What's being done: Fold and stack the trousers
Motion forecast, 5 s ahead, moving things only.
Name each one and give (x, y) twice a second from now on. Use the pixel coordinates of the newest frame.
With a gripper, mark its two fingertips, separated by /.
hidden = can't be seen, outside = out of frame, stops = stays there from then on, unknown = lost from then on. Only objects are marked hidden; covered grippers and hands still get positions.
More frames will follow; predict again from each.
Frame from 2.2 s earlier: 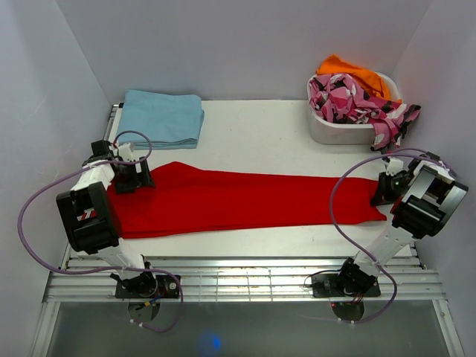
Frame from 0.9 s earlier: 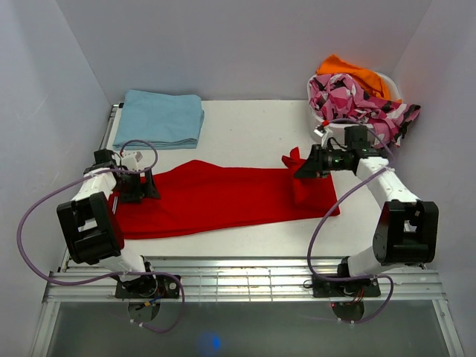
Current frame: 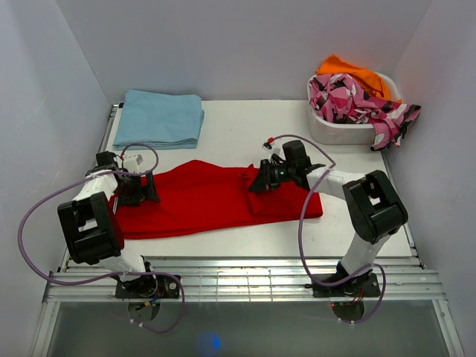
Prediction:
robot's left gripper: (139, 204)/(159, 200) (139, 204)/(159, 201) (139, 204)/(159, 201) (138, 205)/(158, 201) (137, 205)/(157, 201) (138, 205)/(158, 202) (172, 175)/(187, 175) (214, 193)/(226, 188) (220, 186)/(227, 184) (222, 185)/(222, 185) (213, 192)/(219, 192)
robot's right gripper: (249, 189)/(249, 189) (243, 190)/(243, 190) (239, 190)/(239, 190) (228, 192)/(229, 192) (222, 192)/(222, 192) (214, 191)/(221, 191) (258, 165)/(262, 163) (287, 190)/(291, 189) (292, 190)/(295, 189) (294, 193)/(298, 192) (293, 201)/(297, 200)

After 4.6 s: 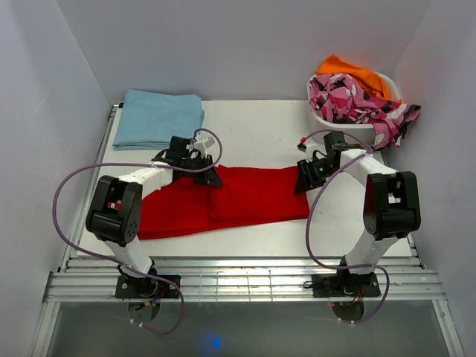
red trousers: (199, 199) (199, 200) (199, 202) (196, 205) (198, 194) (200, 196) (200, 198) (202, 199) (218, 199) (221, 196) (224, 194)
robot's left gripper: (222, 185)/(222, 185) (213, 192)/(219, 192) (200, 182)/(215, 186) (218, 203)/(227, 203) (222, 190)/(230, 188) (219, 197)/(226, 198) (219, 201)/(226, 201) (219, 202)/(226, 202) (195, 184)/(208, 185) (155, 204)/(167, 200) (168, 203)/(168, 203)
robot's right gripper: (294, 193)/(298, 192) (293, 201)/(297, 200) (293, 206)/(293, 206) (292, 215)/(293, 215) (290, 221)/(290, 221) (298, 190)/(306, 189) (298, 195)/(305, 196) (299, 203)/(299, 203) (338, 192)/(338, 192) (333, 170)/(333, 170) (267, 160)/(267, 160)

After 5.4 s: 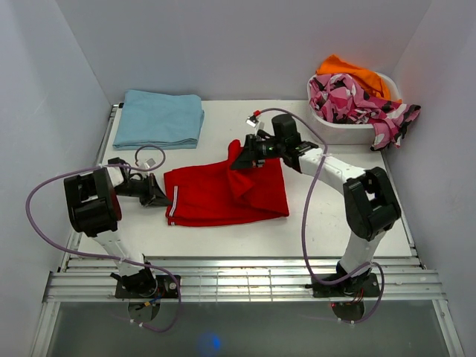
red trousers: (227, 192) (225, 193) (224, 193) (223, 192) (222, 191) (222, 191) (222, 191) (222, 191) (222, 191) (221, 189) (219, 182)
robot's left gripper: (172, 203)/(172, 203) (178, 203)/(178, 203) (178, 203)/(178, 203) (179, 203)/(179, 203) (180, 203)/(180, 203) (171, 200)/(173, 199) (155, 176)/(161, 175) (191, 210)/(194, 207) (182, 180)/(187, 177) (186, 175)/(189, 169) (162, 156)/(176, 154)
robot's right gripper: (230, 167)/(230, 167) (207, 176)/(207, 176) (192, 185)/(192, 185) (187, 188)/(187, 188) (181, 192)/(181, 192) (169, 191)/(178, 193) (226, 167)/(231, 164) (246, 213)/(250, 214) (243, 187)/(247, 186) (242, 172)/(248, 173) (257, 152)/(268, 151)

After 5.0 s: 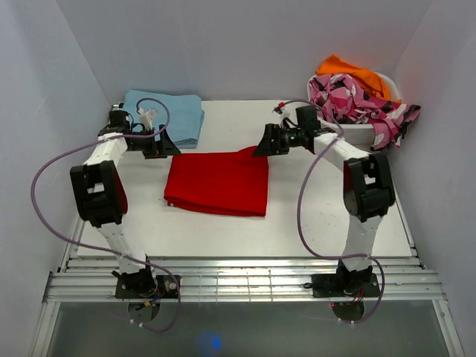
red trousers: (219, 181) (219, 181) (219, 181) (220, 180) (221, 178) (221, 179) (221, 181) (222, 181) (221, 181) (218, 177) (193, 119)
robot's left gripper: (167, 155)/(180, 153) (152, 186)/(165, 177) (153, 197)/(164, 182) (156, 203)/(166, 187) (167, 198)/(177, 181) (175, 197)/(184, 181) (183, 194)/(185, 190) (183, 193)/(184, 190) (182, 194)/(184, 191) (177, 182)/(180, 180) (150, 121)/(155, 122)
robot's right gripper: (252, 155)/(263, 154) (222, 187)/(231, 168) (198, 217)/(201, 195) (200, 200)/(200, 200) (203, 198)/(203, 198) (199, 196)/(199, 196) (200, 201)/(201, 195) (264, 180)/(277, 178) (259, 193)/(268, 197) (255, 187)/(256, 187) (225, 121)/(225, 121)

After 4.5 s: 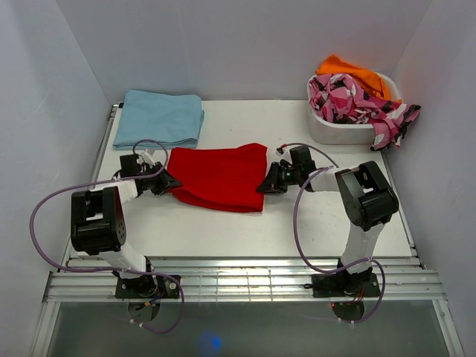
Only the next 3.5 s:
red trousers: (219, 178) (193, 119) (166, 107) (159, 106) (156, 112) (156, 116) stops
robot's left gripper: (179, 186)/(181, 184) (154, 126)/(159, 126) (130, 117)/(134, 117) (116, 117)/(120, 116) (120, 126)/(124, 125) (99, 117)/(119, 113) (83, 93)/(107, 90) (169, 164)/(188, 167)
robot's right gripper: (257, 190)/(257, 190) (230, 127)/(230, 127) (202, 117)/(202, 117) (191, 118)/(191, 118) (192, 121)/(193, 121) (193, 118)/(209, 110) (239, 79)/(257, 66) (305, 174)/(322, 167)

